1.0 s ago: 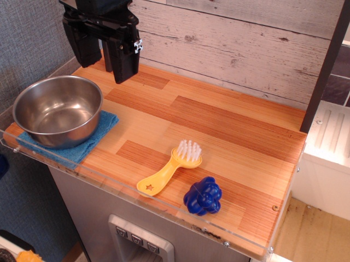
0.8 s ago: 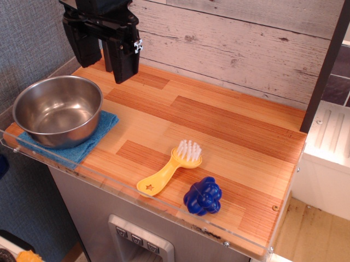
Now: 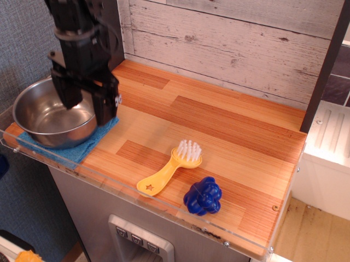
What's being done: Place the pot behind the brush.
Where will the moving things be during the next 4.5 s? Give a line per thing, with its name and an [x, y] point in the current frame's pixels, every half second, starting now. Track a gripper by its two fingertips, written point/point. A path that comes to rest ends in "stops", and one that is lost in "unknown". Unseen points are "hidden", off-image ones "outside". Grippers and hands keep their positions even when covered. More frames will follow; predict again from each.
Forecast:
stainless steel pot: [58, 112] [58, 112] [63, 113] [105, 93] [147, 73] [187, 78] [225, 100] [241, 108] stops
black robot gripper: [73, 105]/[107, 122] [83, 120]/[115, 141] [92, 127]/[108, 140] [131, 105]/[146, 117] [170, 82]/[183, 95] [205, 90]/[217, 102] [237, 116]/[248, 129] [219, 117]/[236, 133] [167, 102]/[196, 120] [126, 90]/[164, 110]

